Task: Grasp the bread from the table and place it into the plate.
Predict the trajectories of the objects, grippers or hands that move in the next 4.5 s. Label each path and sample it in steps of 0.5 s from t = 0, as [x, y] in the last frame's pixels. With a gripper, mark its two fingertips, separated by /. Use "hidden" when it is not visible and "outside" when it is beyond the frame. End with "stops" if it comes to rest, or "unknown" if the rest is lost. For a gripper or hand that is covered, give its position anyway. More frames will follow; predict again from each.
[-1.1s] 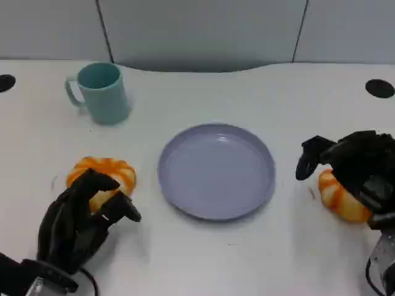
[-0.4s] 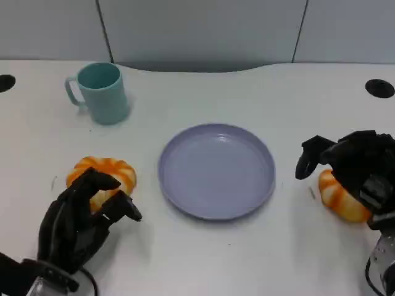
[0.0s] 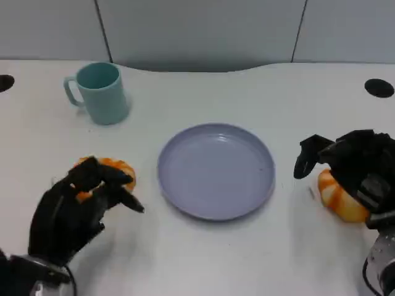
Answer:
orange striped round bread: [101, 183] [101, 183] [101, 183] [113, 149] [124, 116] [152, 120] [191, 149] [209, 157] [211, 167] [209, 168]
left black gripper: [93, 162]/[131, 179] [125, 183]/[134, 109] [106, 194]/[107, 142] [109, 166]/[121, 121] [113, 138]/[134, 100] [134, 145]/[159, 100] [167, 175]/[191, 114] [165, 166]/[184, 95] [116, 171]/[153, 113] [77, 208]/[138, 168]
right black gripper: [322, 157]/[298, 176] [320, 155]/[297, 175] [319, 158]/[296, 177] [316, 154]/[295, 175] [312, 151]/[294, 173] [308, 148]/[291, 172] [304, 147]/[287, 172] [301, 146]/[285, 171] [309, 152]/[291, 176] [322, 162]/[302, 185]

